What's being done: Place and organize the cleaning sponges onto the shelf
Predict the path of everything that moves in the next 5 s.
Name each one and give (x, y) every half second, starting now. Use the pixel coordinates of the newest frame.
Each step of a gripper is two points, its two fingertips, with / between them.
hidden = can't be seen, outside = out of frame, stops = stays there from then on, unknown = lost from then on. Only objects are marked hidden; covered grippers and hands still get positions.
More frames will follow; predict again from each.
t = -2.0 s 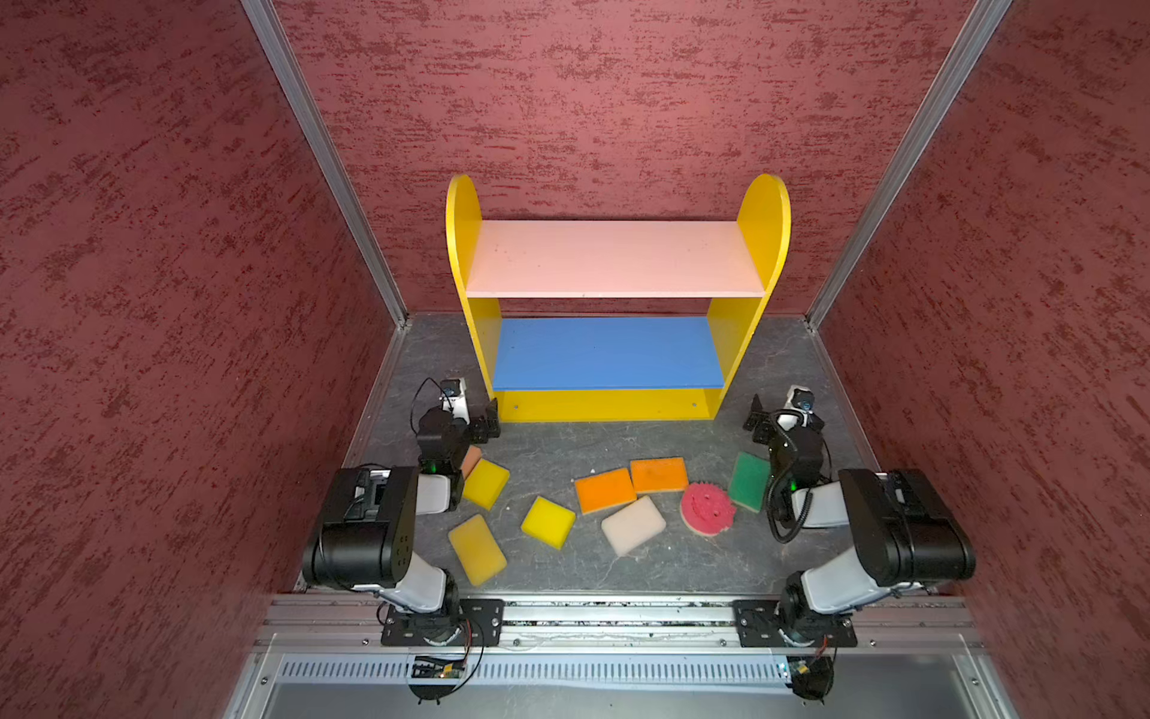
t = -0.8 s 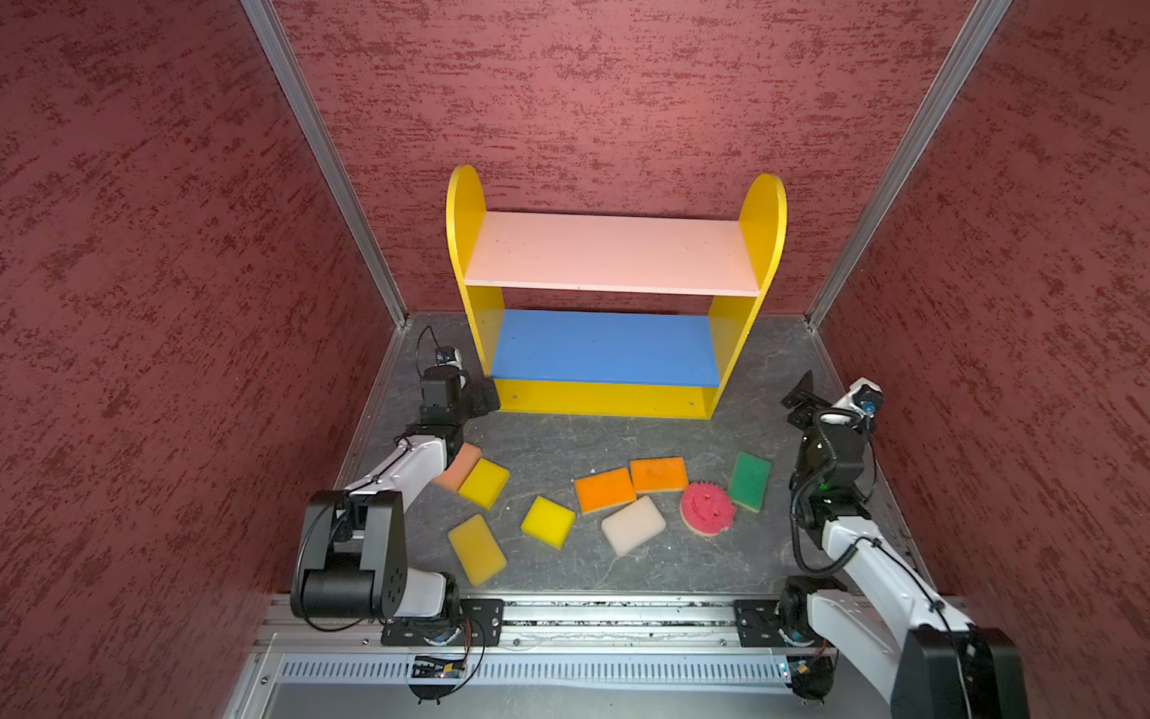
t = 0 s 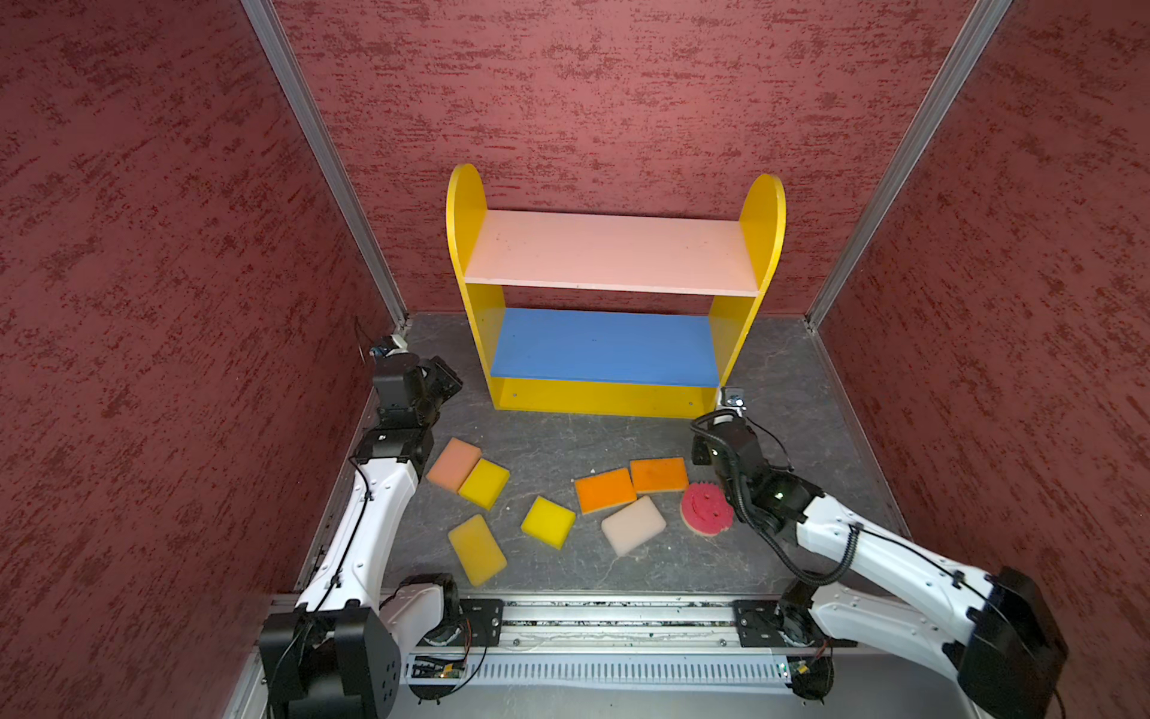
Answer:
beige sponge: (632, 525) (632, 525) (632, 525) (632, 525) (632, 525) (632, 525) (629, 522) (633, 517) (623, 507) (610, 478) (591, 448)
robot's left gripper: (443, 365)/(443, 364) (437, 384)/(437, 384) (436, 407)/(436, 406) (508, 440)/(508, 439) (563, 458)/(563, 458) (585, 453)/(586, 452) (595, 453)/(596, 453) (603, 444)/(604, 443) (606, 440)/(607, 440) (593, 430)/(602, 428) (564, 446)/(586, 438)
robot's right gripper: (707, 420)/(707, 420) (615, 436)/(615, 436) (577, 463)/(579, 462) (617, 475)/(625, 474) (660, 512)/(673, 516) (648, 525)/(669, 533) (646, 524)/(658, 529) (656, 511)/(660, 512) (643, 499)/(643, 499) (633, 453)/(633, 453) (602, 429)/(602, 429)

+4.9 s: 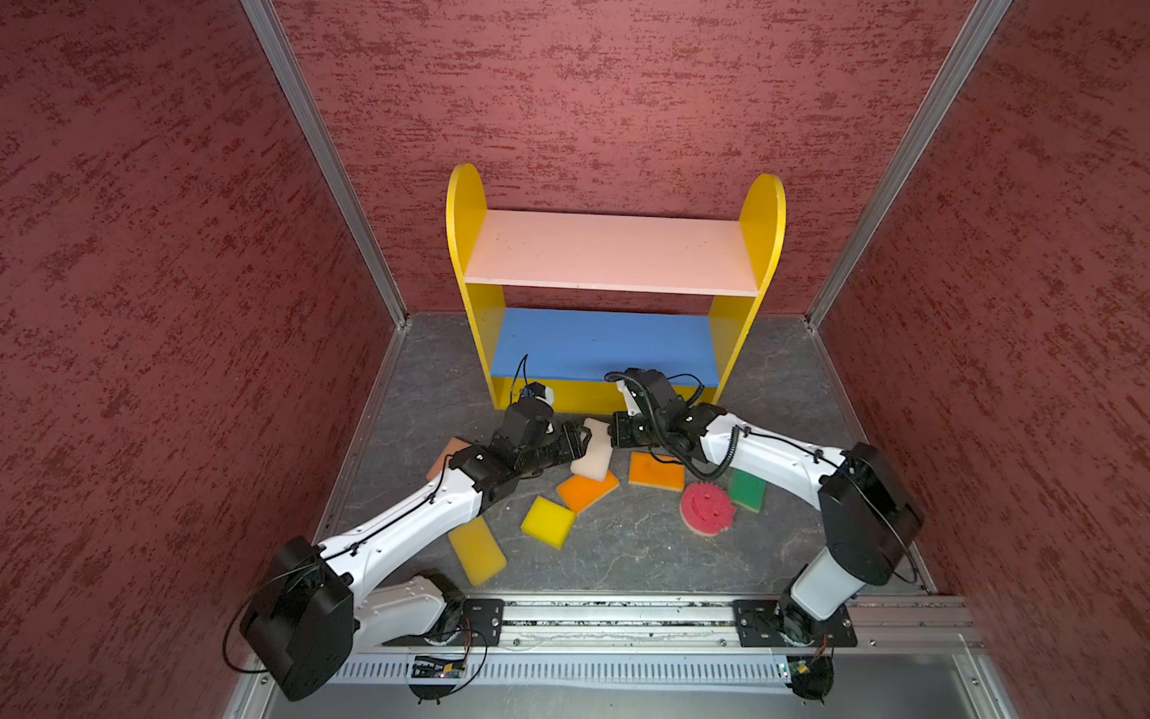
beige sponge: (593, 449) (583, 444) (561, 430) (547, 419) (553, 417) (551, 413) (541, 409) (535, 403) stops
robot's left gripper: (568, 440)/(590, 433) (562, 456)/(577, 448) (562, 447)/(563, 447) (529, 433)/(529, 433) (550, 428)/(551, 427) (552, 426)/(553, 426) (525, 432)/(545, 420) (469, 438)/(497, 420) (465, 448)/(496, 427) (469, 454)/(499, 432) (485, 445)/(492, 440)
robot's right gripper: (608, 432)/(608, 432) (586, 419)/(586, 419) (579, 423)/(589, 420) (589, 445)/(599, 442) (561, 444)/(575, 442) (564, 433)/(573, 433) (559, 432)/(559, 432) (544, 419)/(544, 419) (546, 414)/(546, 414) (539, 412)/(549, 414) (548, 411)/(563, 416)

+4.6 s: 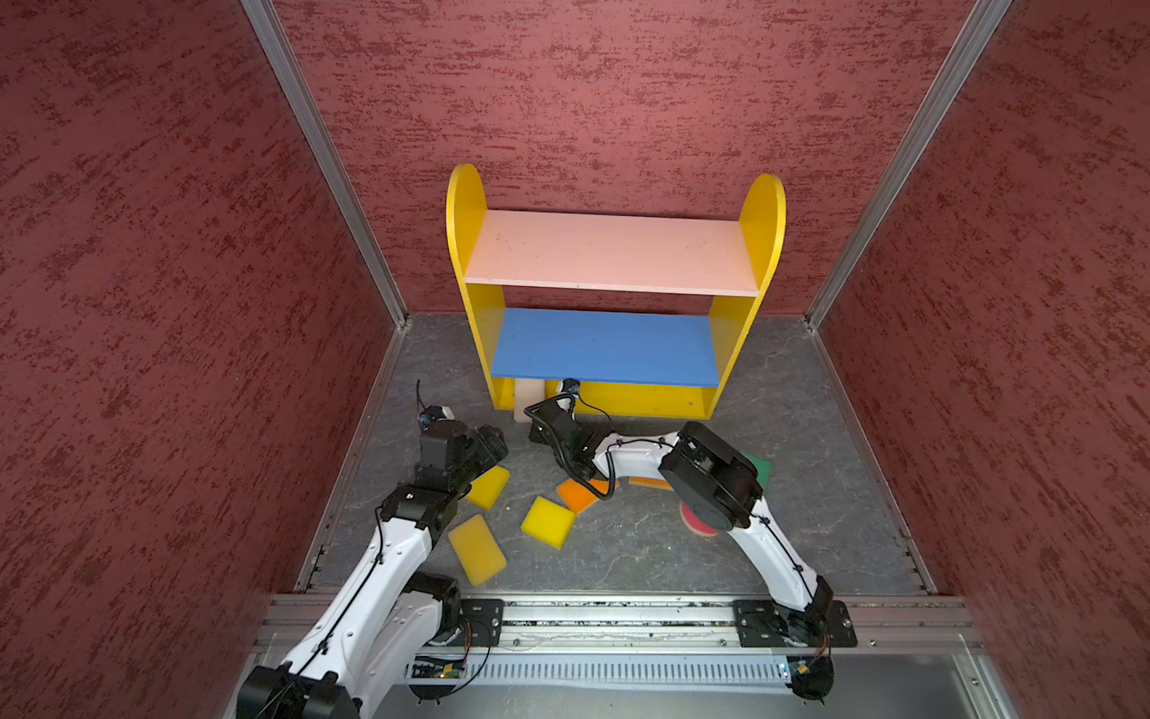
robot's left gripper: (469, 453)/(500, 432) (490, 444)/(492, 443) (518, 448)/(518, 448) (536, 424)/(536, 424) (526, 418)/(527, 418) (514, 419)/(515, 419) (488, 428)/(492, 424) (495, 443)/(505, 433) (503, 441)/(509, 436) (505, 440)/(511, 434) (513, 430)/(516, 426)
robot's right gripper: (538, 411)/(550, 415) (548, 406)/(562, 410) (571, 420)/(571, 420) (590, 446)/(590, 446) (594, 448)/(594, 448) (563, 429)/(563, 429) (545, 419)/(552, 419) (544, 414)/(554, 415) (537, 408)/(548, 412) (543, 407)/(547, 409) (547, 409)/(547, 409)

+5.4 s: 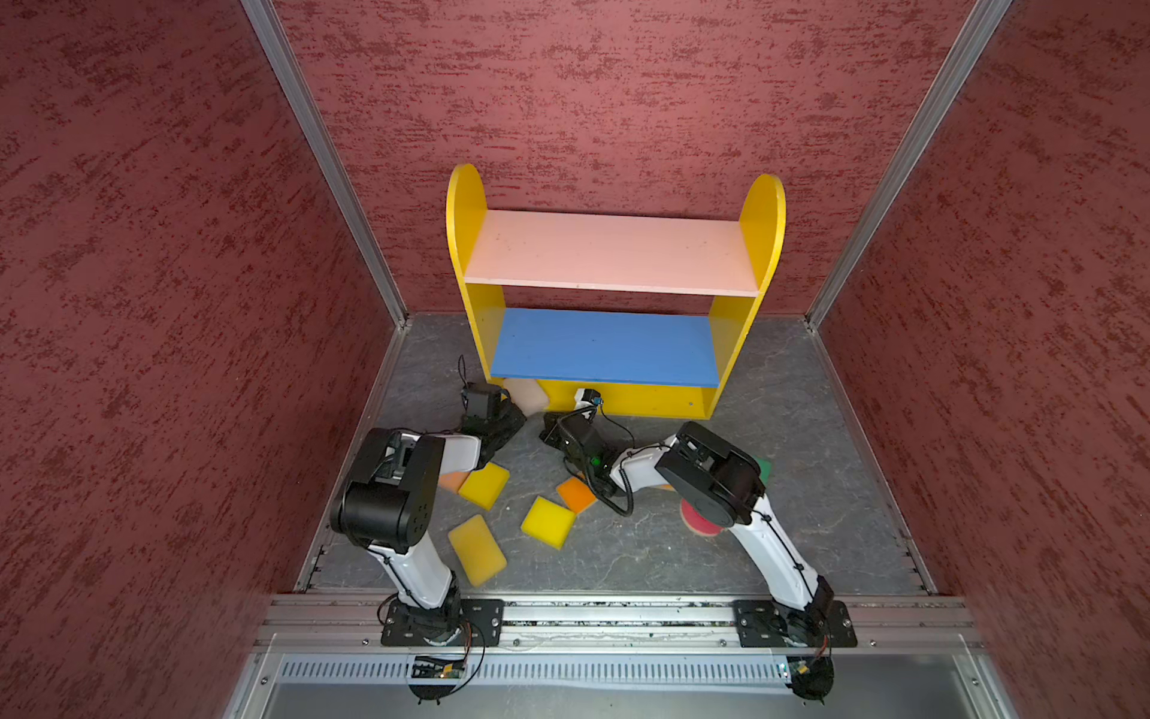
robot's left gripper: (517, 416)/(520, 413) (511, 418)/(515, 415) (517, 417)/(526, 407) (520, 418)/(529, 409) (518, 409)/(528, 400) (525, 404)/(525, 404) (523, 402)/(523, 402) (520, 401)/(520, 401) (527, 403)/(527, 403) (521, 407)/(529, 402) (493, 414)/(502, 407)
robot's right gripper: (548, 415)/(548, 415) (552, 412)/(557, 415) (567, 416)/(574, 418) (574, 420)/(581, 423) (574, 420)/(581, 423) (577, 419)/(584, 422) (617, 425)/(624, 429) (660, 408)/(666, 413) (654, 413)/(660, 419) (649, 415)/(655, 420) (670, 403)/(677, 408)

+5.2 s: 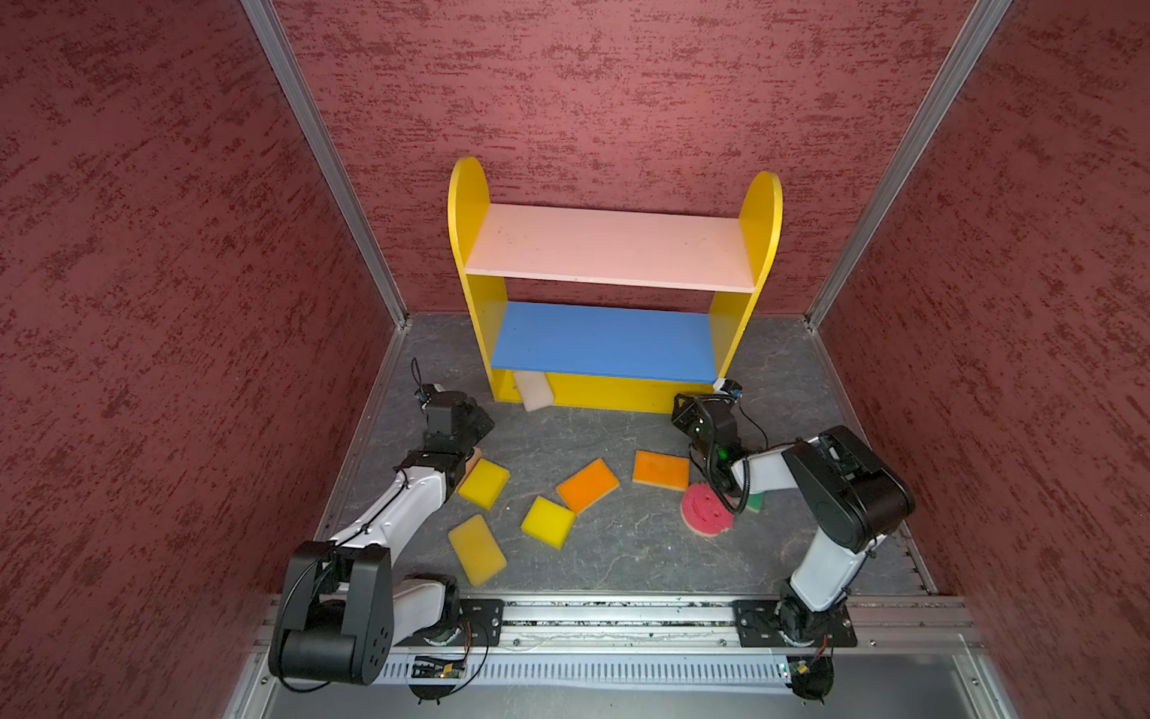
robot's left gripper: (474, 418)/(483, 410) (459, 409)/(476, 389) (464, 392)/(478, 371) (477, 401)/(480, 397) (474, 403)/(474, 403) (477, 411)/(477, 411) (515, 435)/(521, 428) (527, 428)/(536, 417) (531, 410)/(542, 397) (538, 405)/(540, 403) (542, 403)/(543, 403)
robot's right gripper: (679, 396)/(686, 402) (692, 380)/(698, 386) (706, 375)/(712, 381) (635, 391)/(642, 394) (563, 419)/(563, 419) (538, 412)/(538, 412) (556, 424)/(557, 424) (605, 435)/(608, 436) stops

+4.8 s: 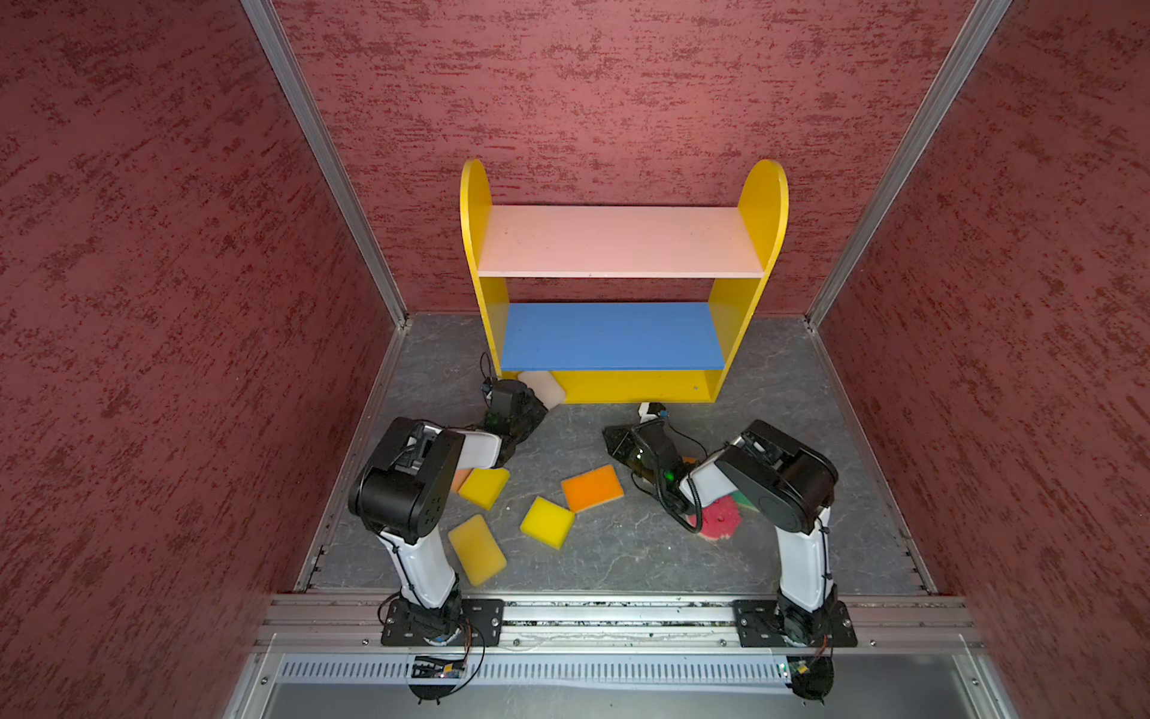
beige sponge: (543, 388) (549, 387) (557, 393) (559, 395) (559, 394) (562, 386) (565, 380) stops
robot's left gripper: (540, 405)/(541, 405) (542, 402)/(542, 401) (546, 408)/(551, 404) (535, 407)/(536, 407) (490, 414)/(491, 413) (490, 419)/(492, 417) (495, 423)/(497, 421) (528, 425)/(530, 424) (553, 416)/(553, 416) (561, 402)/(562, 402) (576, 392)/(576, 392)
robot's right gripper: (606, 431)/(610, 434) (597, 426)/(604, 429) (589, 418)/(596, 420) (571, 421)/(571, 421) (565, 431)/(565, 431) (555, 414)/(555, 414) (557, 400)/(557, 400) (590, 413)/(590, 413) (608, 419)/(608, 419) (620, 420)/(620, 420) (624, 422)/(624, 422)

